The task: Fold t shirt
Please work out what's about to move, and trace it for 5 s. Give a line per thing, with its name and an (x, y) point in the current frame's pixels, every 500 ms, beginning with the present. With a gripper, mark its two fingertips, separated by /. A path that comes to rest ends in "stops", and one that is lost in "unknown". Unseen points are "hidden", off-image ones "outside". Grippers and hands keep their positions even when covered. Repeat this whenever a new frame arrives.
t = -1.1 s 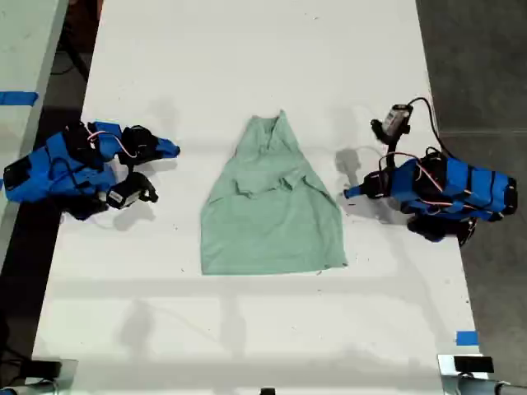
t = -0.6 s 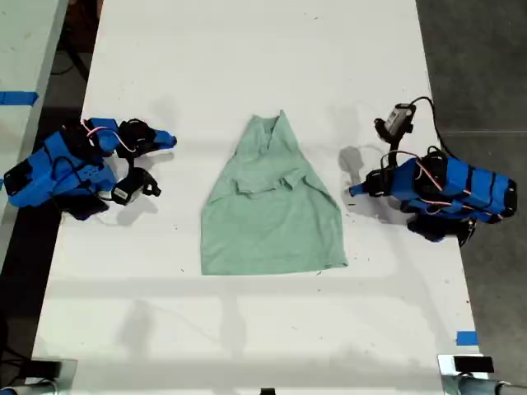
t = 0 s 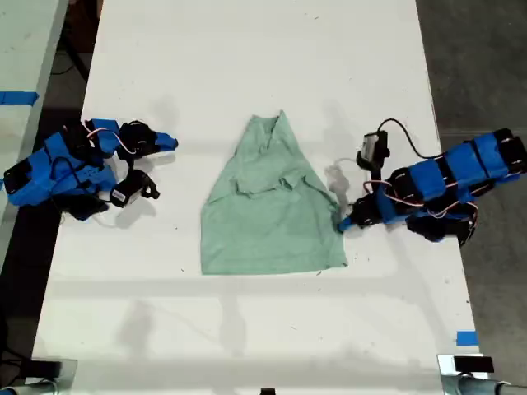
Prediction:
robot's left gripper: (177, 146)/(177, 146) (177, 147)/(178, 147) (178, 148)/(178, 147) (178, 148)/(178, 147) (178, 148)/(178, 147) (178, 148)/(178, 147) (178, 148)/(178, 147) (178, 148)/(178, 147) (178, 148)/(178, 147) (178, 148)/(178, 148) (181, 156)/(185, 153)
robot's right gripper: (363, 224)/(348, 224) (341, 234)/(328, 234) (339, 234)/(338, 234) (349, 229)/(343, 229) (340, 238)/(329, 239) (335, 220)/(334, 221) (287, 241)/(283, 244) (296, 237)/(275, 253) (354, 213)/(347, 214) (354, 209)/(351, 210) (354, 209)/(350, 210)

